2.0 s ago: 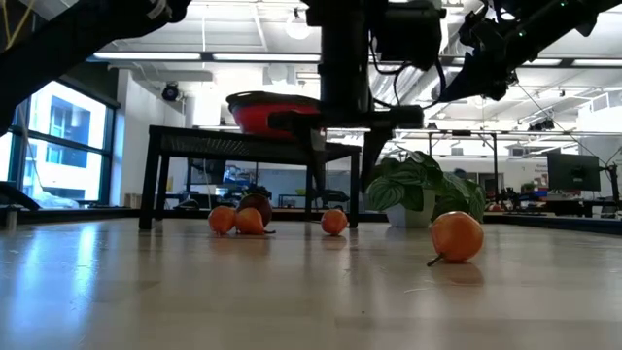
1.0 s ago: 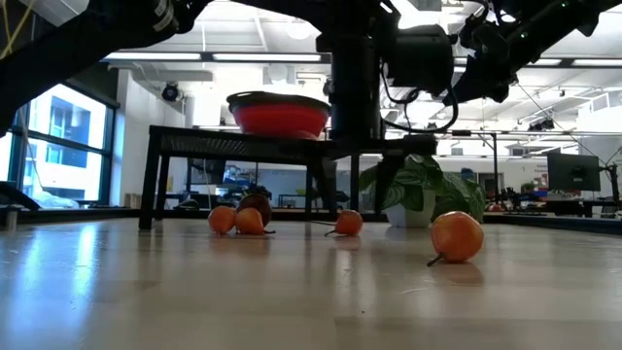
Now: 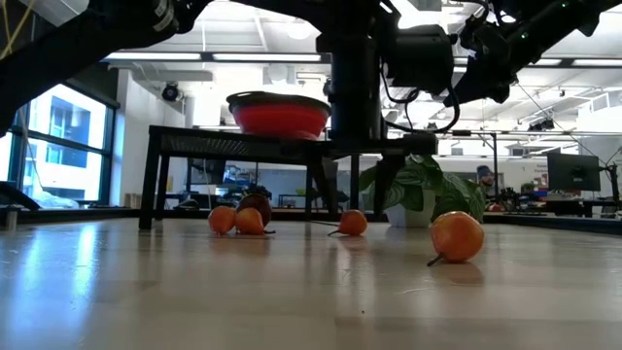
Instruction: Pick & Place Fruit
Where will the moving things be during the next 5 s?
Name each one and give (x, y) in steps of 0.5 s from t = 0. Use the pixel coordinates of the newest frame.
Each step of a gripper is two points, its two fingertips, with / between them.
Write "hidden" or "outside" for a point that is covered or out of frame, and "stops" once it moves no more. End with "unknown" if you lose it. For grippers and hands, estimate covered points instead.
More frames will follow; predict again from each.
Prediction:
small orange pear: (353, 223) (356, 223) (357, 223) (357, 223) (357, 223) (357, 223) (362, 223) (359, 223) (356, 193) (355, 118) (351, 55)
robot's left gripper: (334, 218)/(373, 220) (333, 219)/(372, 223) (334, 221)/(374, 224) (336, 221)/(375, 224) (338, 222)/(376, 225) (339, 222)/(376, 225) (349, 223)/(375, 224) (351, 223)/(372, 224) (334, 208)/(354, 210) (343, 114)/(362, 108) (345, 59)/(362, 50)

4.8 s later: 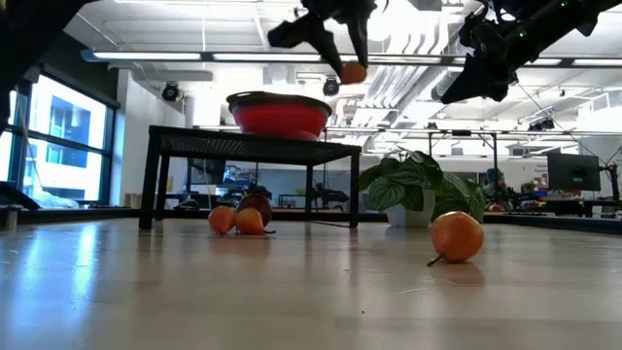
small orange pear: (353, 73) (340, 51) (315, 67) (299, 82) hidden hidden hidden hidden hidden hidden hidden
robot's left gripper: (344, 79)/(361, 70) (333, 47)/(347, 39) (310, 69)/(322, 64) (290, 91)/(302, 89) (291, 110)/(303, 111) (293, 115)/(304, 116) (293, 117)/(310, 117) (291, 111)/(310, 110) (298, 90)/(313, 88) (316, 59)/(322, 57) (325, 29)/(332, 25)

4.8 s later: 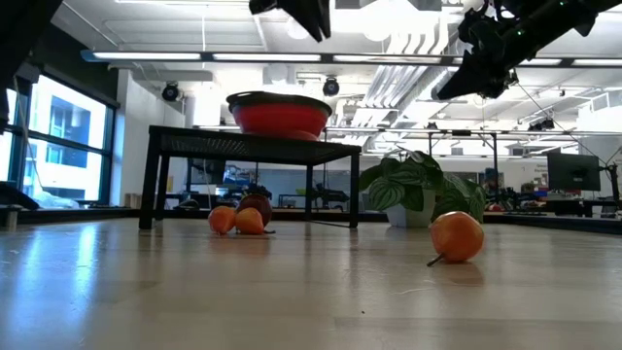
robot's left gripper: (320, 43)/(327, 40) (329, 9)/(337, 4) outside (283, 10)/(294, 5) (233, 91)/(245, 91) (217, 147)/(229, 148) (228, 164)/(239, 166) (231, 165)/(238, 167) (254, 178)/(257, 179) (265, 188)/(281, 189) (255, 188)/(290, 191)
robot's right gripper: (438, 97)/(438, 97) (443, 102)/(443, 102) (446, 106)/(446, 106) (445, 105)/(445, 105) (445, 105)/(445, 105) (445, 105)/(445, 105) (445, 105)/(445, 105) (445, 105)/(445, 105) (445, 106)/(445, 106) (443, 117)/(443, 117) (442, 120)/(442, 120)

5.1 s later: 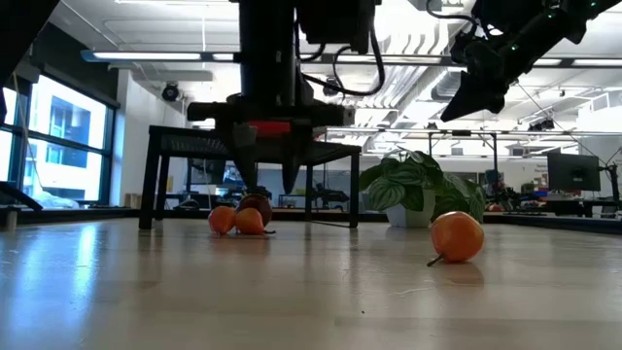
small orange pear: (250, 222) (250, 222) (251, 222) (252, 222) (260, 222) (269, 222) (277, 222) (268, 223) (255, 223) stops
dark purple round fruit: (254, 211) (245, 211) (236, 212) (227, 212) stops
robot's left gripper: (251, 189)/(286, 193) (246, 215)/(280, 223) (235, 210)/(266, 221) (237, 210)/(267, 223) (255, 225)/(287, 235) (265, 221)/(296, 230) (268, 218)/(299, 227) (263, 226)/(294, 236) (265, 198)/(294, 208) (269, 162)/(301, 166) (250, 184)/(286, 190)

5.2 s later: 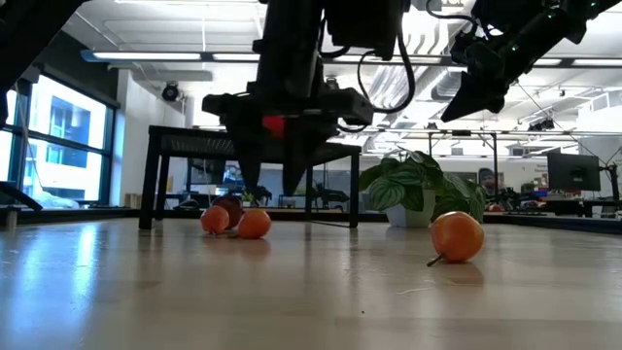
small orange pear: (254, 224) (246, 223) (249, 223) (246, 223) (248, 223) (248, 223) (247, 223) (245, 223) (259, 225) (267, 225) (265, 224)
robot's left gripper: (251, 189)/(285, 195) (214, 153)/(229, 157) (238, 103)/(238, 103) (261, 141)/(261, 141) (243, 163)/(248, 162) (238, 168)/(272, 165) (236, 180)/(272, 177) (237, 203)/(274, 202) (230, 222)/(266, 225) (244, 229)/(282, 230) (250, 228)/(287, 229)

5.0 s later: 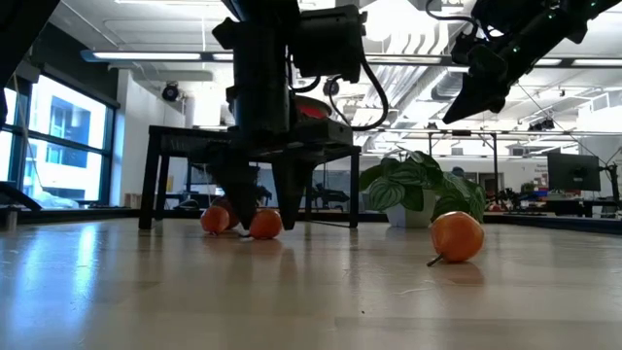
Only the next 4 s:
small orange pear: (265, 224) (267, 225) (266, 225) (265, 225) (305, 161) (345, 97) (369, 59) hidden hidden
robot's left gripper: (250, 228)/(287, 229) (250, 236)/(287, 238) (251, 236)/(282, 238) (256, 237)/(277, 238) (262, 233)/(284, 233) (346, 142)/(364, 132) (367, 49)/(380, 36) (297, 83)/(309, 79) (283, 97)/(295, 97)

